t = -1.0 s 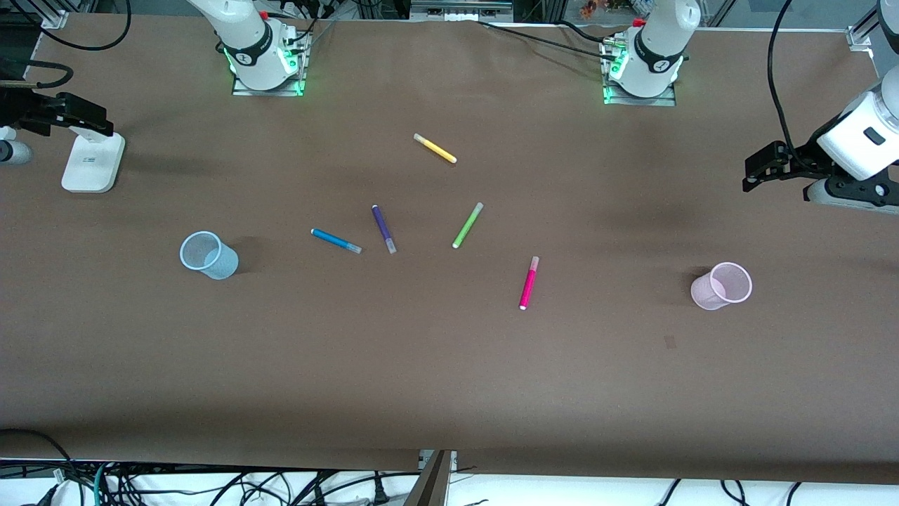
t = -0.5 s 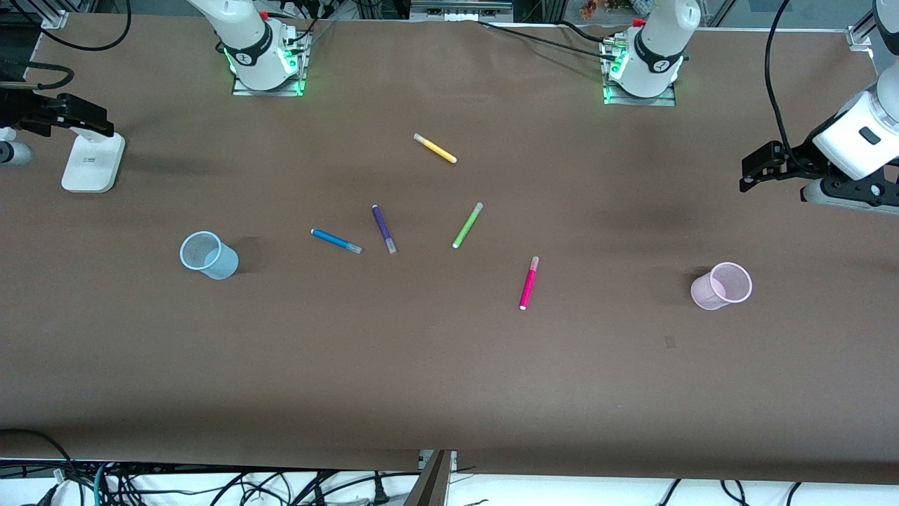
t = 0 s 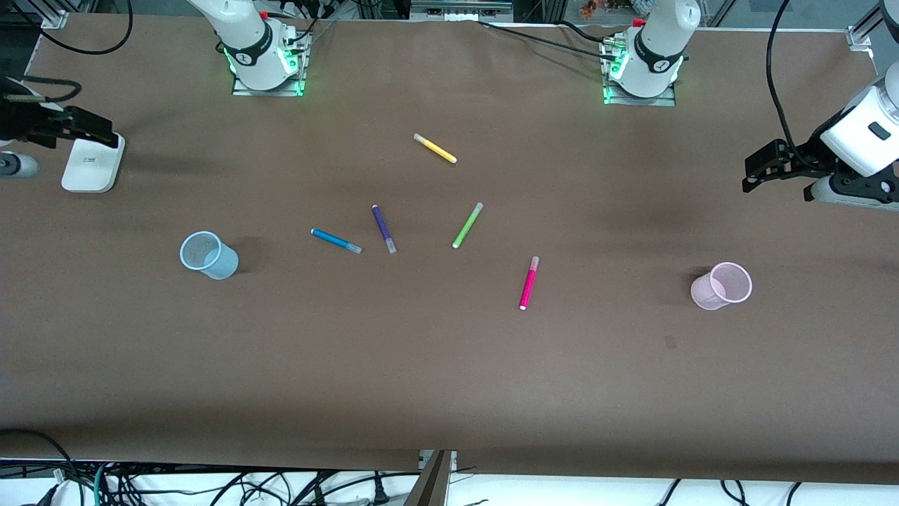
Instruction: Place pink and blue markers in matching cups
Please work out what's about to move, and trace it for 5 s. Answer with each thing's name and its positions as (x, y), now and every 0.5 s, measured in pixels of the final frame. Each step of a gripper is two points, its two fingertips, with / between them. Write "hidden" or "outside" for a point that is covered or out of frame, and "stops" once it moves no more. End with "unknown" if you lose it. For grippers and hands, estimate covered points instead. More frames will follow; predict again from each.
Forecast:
blue marker: (336, 240) (336, 240) (336, 240) hidden hidden hidden hidden hidden hidden hidden (228, 256)
pink marker: (528, 282) (528, 282) (528, 282) (528, 282) (528, 282) (528, 283) (529, 284) (529, 285) (536, 287) (594, 272) (691, 263)
robot's left gripper: (745, 187)/(802, 195) (739, 188)/(790, 195) (695, 198)/(747, 209) (589, 240)/(633, 257) (528, 261)/(567, 275) (519, 265)/(553, 279) (521, 261)/(555, 274) (524, 264)/(543, 270) (538, 269)/(544, 271) (598, 246)/(606, 249) (702, 228)/(710, 232)
robot's right gripper: (56, 142)/(114, 142) (119, 192)/(170, 187) (219, 245)/(263, 234) (276, 261)/(314, 246) (321, 258)/(354, 239) (330, 259)/(361, 239) (333, 258)/(363, 237) (339, 254)/(360, 238) (347, 251)/(352, 247) (285, 269)/(290, 264) (238, 260)/(240, 253)

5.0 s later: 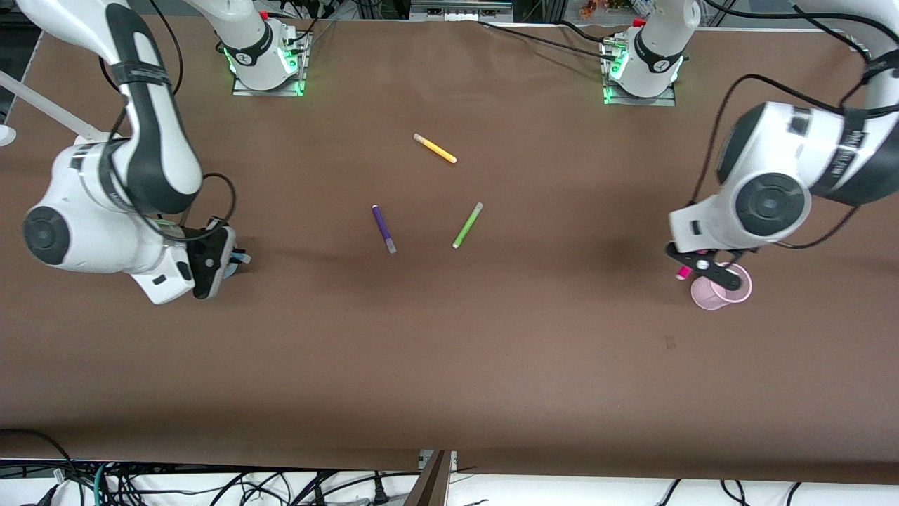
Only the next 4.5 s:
blue marker: (228, 256) (208, 255) (201, 254) (204, 253) (207, 254) stops
pink marker: (698, 263) hidden hidden hidden (725, 282) stops
robot's left gripper: (710, 229)/(719, 233) (797, 241)/(805, 247) (783, 256)/(790, 262) (768, 260)/(775, 266) (759, 256)/(787, 282) (744, 253)/(795, 274) (726, 219)/(780, 230) (732, 198)/(788, 205) (735, 190)/(791, 198) (737, 185)/(793, 194)
robot's right gripper: (236, 260)/(239, 252) (212, 257)/(212, 249) (218, 259)/(218, 251) (209, 248)/(208, 241) (212, 253)/(210, 238) (192, 272)/(195, 230) (151, 257)/(169, 224) (125, 220)/(171, 209) (104, 166)/(158, 164) (70, 127)/(128, 127)

